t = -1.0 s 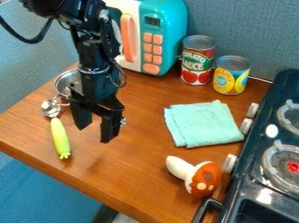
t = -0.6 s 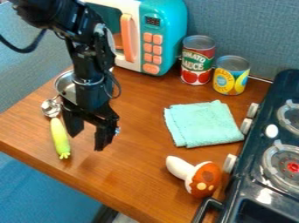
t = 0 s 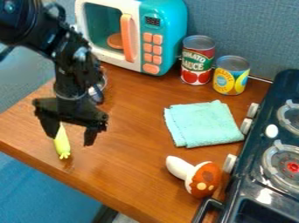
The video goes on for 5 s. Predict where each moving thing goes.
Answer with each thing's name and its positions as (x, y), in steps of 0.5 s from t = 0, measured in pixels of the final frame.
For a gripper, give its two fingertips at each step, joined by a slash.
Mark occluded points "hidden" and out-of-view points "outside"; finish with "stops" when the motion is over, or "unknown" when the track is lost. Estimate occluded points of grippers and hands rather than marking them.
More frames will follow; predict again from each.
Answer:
spoon with yellow-green handle: (57, 129) (57, 129) (56, 129) (54, 129) (53, 131) (53, 134) (54, 136) (94, 132) (106, 115) (112, 104) (121, 102)
black robot gripper: (52, 137)/(88, 145) (40, 141)/(78, 141) (37, 146)/(71, 140) (37, 147)/(67, 139) (41, 147)/(66, 138) (48, 148)/(67, 138) (54, 149)/(68, 138) (89, 142)/(105, 136) (95, 125)/(112, 127) (100, 114)/(115, 120) (110, 110)/(123, 117)

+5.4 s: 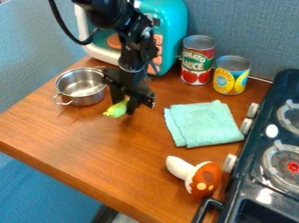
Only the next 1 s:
black robot gripper: (118, 107)/(130, 114) (110, 104)/(128, 113) (101, 100)/(126, 112)

